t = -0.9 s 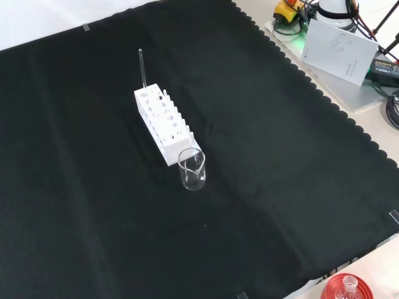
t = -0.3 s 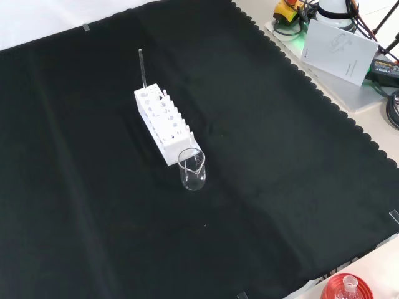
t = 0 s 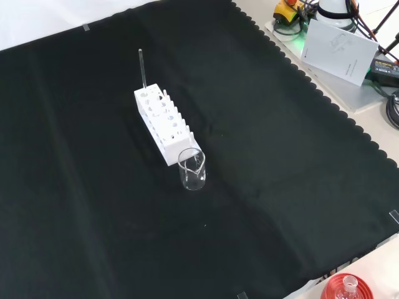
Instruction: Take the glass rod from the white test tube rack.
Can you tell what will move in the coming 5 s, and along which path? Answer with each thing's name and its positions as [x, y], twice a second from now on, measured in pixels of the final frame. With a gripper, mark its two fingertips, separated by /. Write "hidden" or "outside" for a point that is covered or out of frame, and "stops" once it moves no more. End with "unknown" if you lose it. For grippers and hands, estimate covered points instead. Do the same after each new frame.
robot gripper: outside outside outside outside outside [142, 5]/[166, 8] [130, 15]/[154, 17] [124, 37]/[148, 36] [126, 51]/[150, 49] [131, 57]/[154, 54] [133, 60]/[155, 58]

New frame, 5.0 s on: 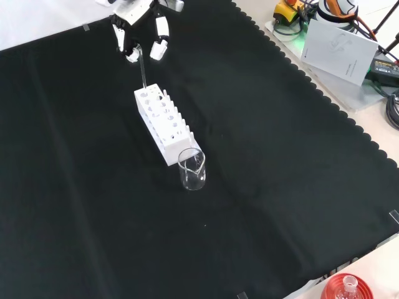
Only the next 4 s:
glass rod: [145, 85] [145, 84] [145, 83] [143, 79] [141, 75] [139, 66] [139, 60] [140, 55] [140, 48]
robot gripper: [133, 60]/[155, 58] [137, 62]/[152, 61] [137, 61]/[147, 60] [136, 57]/[146, 56] [132, 53]/[143, 53] [130, 44]/[142, 44] [132, 37]/[143, 37] [135, 32]/[145, 32] [137, 23]/[148, 24]

